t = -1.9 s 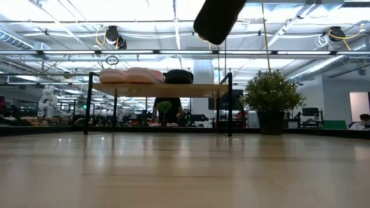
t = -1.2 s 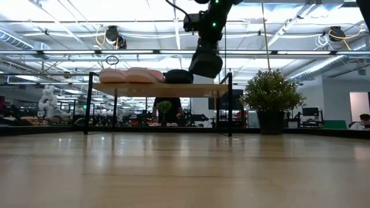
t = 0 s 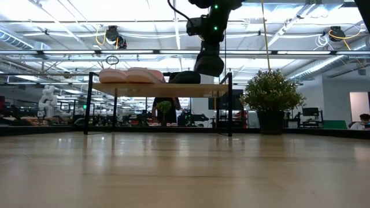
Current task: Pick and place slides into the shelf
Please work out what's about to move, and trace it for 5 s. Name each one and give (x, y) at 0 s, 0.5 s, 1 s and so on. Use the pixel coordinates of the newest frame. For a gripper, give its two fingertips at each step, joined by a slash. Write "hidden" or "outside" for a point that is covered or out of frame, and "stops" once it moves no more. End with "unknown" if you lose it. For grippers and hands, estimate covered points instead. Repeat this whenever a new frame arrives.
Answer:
black slide sandal: (209, 65) (210, 69) (211, 72) (212, 73) (210, 73) (209, 72) (207, 72) (206, 72) (203, 72) stops
black slide sandal: (184, 77) (184, 77) (185, 77) (185, 77) (182, 77) (180, 77) (177, 77) stops
robot's right gripper: (207, 52)/(207, 52) (208, 57)/(208, 57) (207, 61)/(207, 61) (206, 62)/(206, 62) (203, 61)/(203, 61) (202, 61)/(202, 61) (200, 61)/(200, 61) (199, 60)/(199, 60) (199, 62)/(199, 62) (203, 63)/(203, 63) (203, 66)/(203, 66)

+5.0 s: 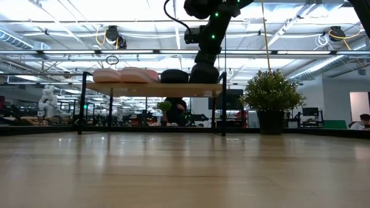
robot's right gripper: (203, 66)/(203, 66) (205, 70)/(205, 70) (203, 73)/(203, 72) (202, 73)/(202, 69) (201, 72)/(202, 68) (199, 70)/(199, 66) (196, 69)/(197, 65) (197, 59)/(197, 55) (203, 19)/(205, 15) outside outside

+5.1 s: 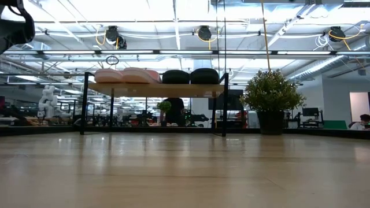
robot's left gripper: outside outside (76, 4)/outside (82, 23)/(77, 11) (86, 35)/(80, 22) (87, 45)/(83, 33) (86, 70)/(82, 61) (89, 77)/(85, 69) stops
robot's right gripper: outside outside outside outside (286, 16)/(282, 24) (293, 33)/(290, 40) (292, 50)/(289, 57) (288, 55)/(285, 62) (288, 56)/(285, 62) (299, 47)/(293, 53) (299, 46)/(293, 53)

